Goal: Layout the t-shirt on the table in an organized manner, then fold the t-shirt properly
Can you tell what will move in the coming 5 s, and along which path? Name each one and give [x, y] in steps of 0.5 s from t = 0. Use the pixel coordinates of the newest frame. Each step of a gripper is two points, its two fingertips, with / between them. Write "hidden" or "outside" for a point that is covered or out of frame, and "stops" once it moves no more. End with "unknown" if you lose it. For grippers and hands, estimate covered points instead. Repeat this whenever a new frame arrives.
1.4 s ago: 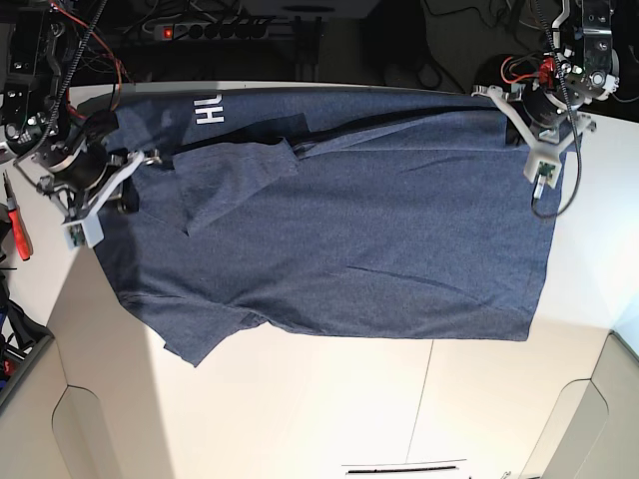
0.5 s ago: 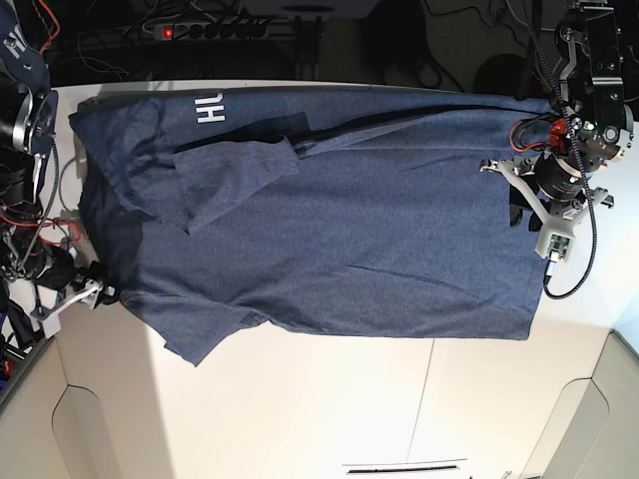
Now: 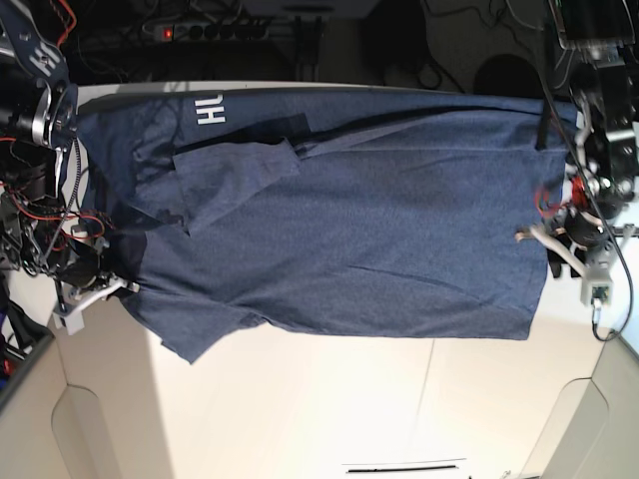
navy blue t-shirt: [316, 214] [316, 214] [316, 214] [316, 214] [316, 214] [316, 214] [316, 212] [317, 195] [318, 177] [316, 168] [316, 168]
robot's left gripper: [561, 266]/[541, 264] [566, 305]/[554, 315] [558, 281]/[546, 290] [537, 288]/[525, 298] [533, 291]/[521, 300] [524, 301]/[522, 302] [526, 298]/[525, 299] [546, 280]/[545, 280] [565, 222]/[563, 223] [570, 206]/[559, 211] [570, 210]/[559, 215]
robot's right gripper: [129, 292]/[128, 291] [129, 293]/[128, 293] [130, 297]/[129, 296] [130, 297]/[129, 296] [130, 297]/[129, 297] [130, 297]/[129, 297] [127, 304]/[126, 304] [93, 285]/[92, 285] [81, 217]/[80, 217] [87, 219]/[72, 214] [94, 321]/[75, 319]

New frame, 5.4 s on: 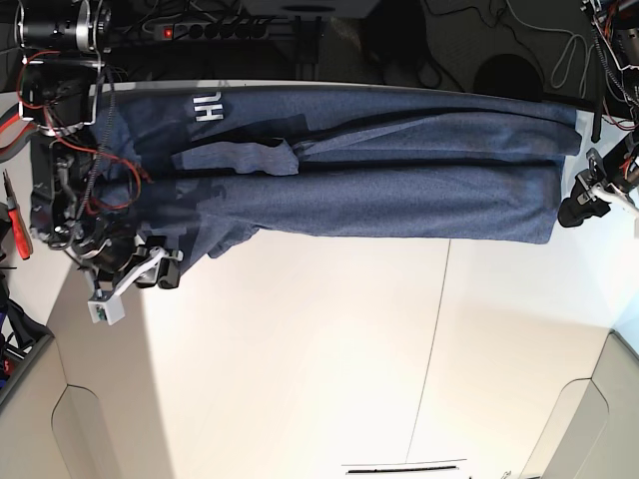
robot's left gripper: [571, 211]/[559, 216] [570, 211]/[559, 217] [569, 211]/[558, 217] [569, 211]/[558, 217] [584, 216]/[574, 223] [606, 164]/[594, 176] [577, 151]/[566, 163] [581, 154]/[568, 166] [581, 154]/[567, 165] [569, 158]/[556, 170] [528, 169]/[513, 178]
robot's right gripper: [172, 285]/[152, 284] [188, 282]/[187, 282] [209, 237]/[208, 237] [223, 160]/[210, 164] [231, 163]/[208, 170] [227, 176]/[205, 183] stops

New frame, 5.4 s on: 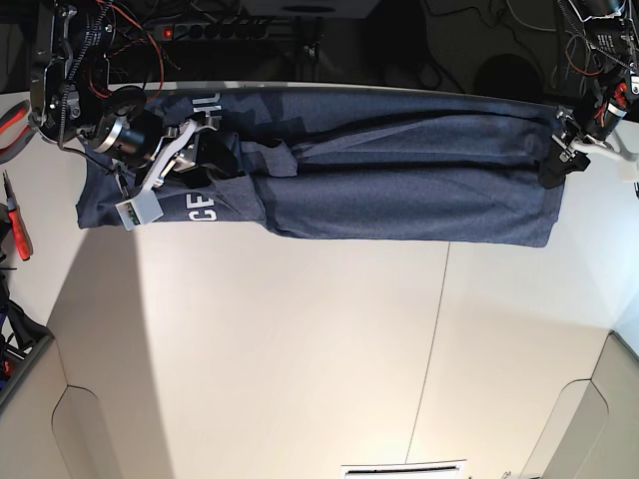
navy blue t-shirt: [318, 163] [318, 163] [303, 162] [269, 162] [252, 161] [248, 160] stops
robot's left gripper: [550, 165]/[539, 174] [540, 175]/[539, 176] [504, 175]/[504, 176] [385, 172]/[384, 172] [349, 185]/[347, 185] [326, 173]/[320, 172] [300, 164]/[293, 161] [308, 181]/[291, 174] [342, 210]/[325, 206] [367, 219]/[350, 218] [367, 217]/[351, 216]
robot's right gripper: [227, 176]/[205, 182] [227, 176]/[205, 182] [227, 181]/[204, 188] [148, 274]/[124, 276] [82, 271]/[60, 268] [83, 272]/[60, 268] [83, 272]/[60, 268] [83, 272]/[60, 268] [64, 268]/[41, 265] [67, 223]/[41, 212] [96, 189]/[75, 177]

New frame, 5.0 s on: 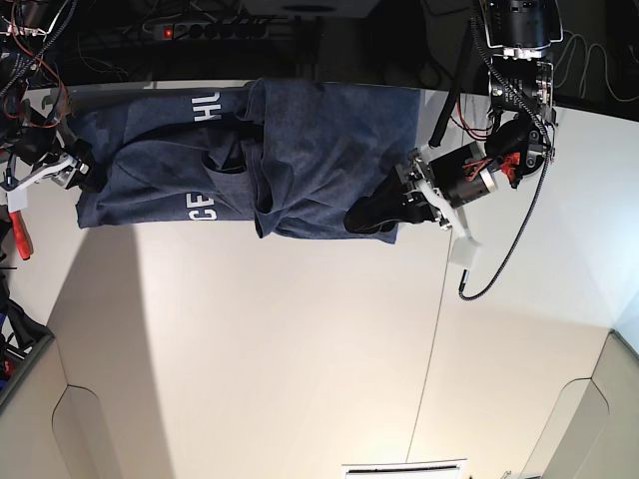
navy blue t-shirt: [245, 159] [245, 159] [247, 159] [252, 163] [269, 169] [307, 167] [336, 165] stops
robot's left gripper: [367, 217]/[351, 216] [367, 218]/[351, 216] [368, 217]/[351, 216] [415, 218]/[415, 218] [444, 182]/[443, 182] [421, 175]/[420, 174] stops
robot's right gripper: [96, 189]/[75, 177] [104, 186]/[86, 172] [107, 174]/[106, 173] [103, 204]/[102, 203] [137, 245]/[135, 244] [300, 214]/[298, 215] [374, 188]/[372, 189] [402, 166]/[378, 185] [441, 165]/[429, 175] [250, 273]/[249, 273] [308, 186]/[308, 186]

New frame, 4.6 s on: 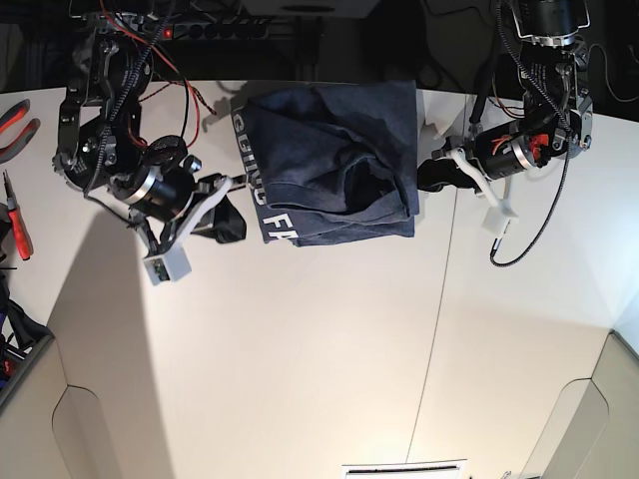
navy blue t-shirt: [333, 163] [335, 163] [336, 161] [336, 161] [340, 179] [244, 222] [116, 250] [152, 259] [157, 258] [157, 258] [151, 259]
robot's left gripper: [419, 176]/[418, 176] [419, 179]/[418, 179] [469, 225]/[468, 225] [541, 242]/[540, 242] [500, 238]/[499, 238] [476, 236]/[475, 236] stops
robot's right gripper: [242, 242]/[242, 242] [332, 171]/[332, 171] [400, 118]/[400, 118] [363, 219]/[362, 219] [337, 141]/[337, 142] [183, 227]/[183, 227] [134, 209]/[134, 209] [182, 261]/[182, 261] [206, 367]/[206, 367] [169, 317]/[169, 318] [136, 255]/[136, 255]

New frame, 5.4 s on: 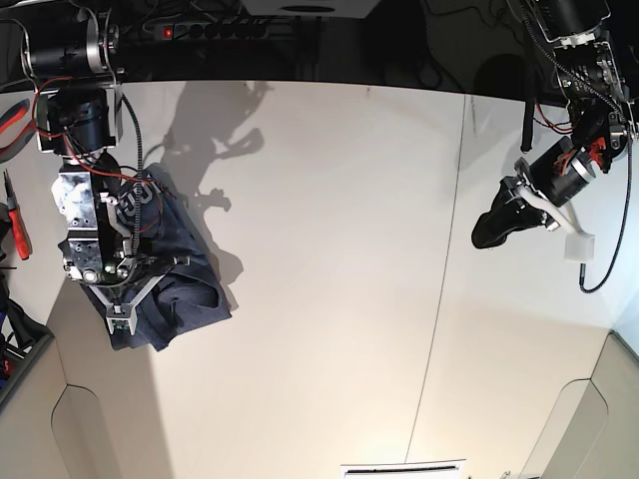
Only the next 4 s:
navy blue t-shirt: [146, 259] [126, 247] [101, 232] [101, 214] stops
robot's left gripper: [476, 234]/[475, 234] [476, 234]/[475, 234] [476, 234]/[475, 234] [476, 234]/[476, 234] [467, 175]/[466, 175] [520, 34]/[520, 33] outside [375, 23]/[374, 22] [394, 50]/[393, 49]
robot's right gripper: [133, 221]/[132, 221] [104, 219]/[104, 219] [96, 202]/[96, 202] [68, 308]/[68, 308] [83, 221]/[83, 221] [126, 42]/[126, 42] [163, 17]/[163, 17] [172, 65]/[172, 65] [229, 45]/[228, 46]

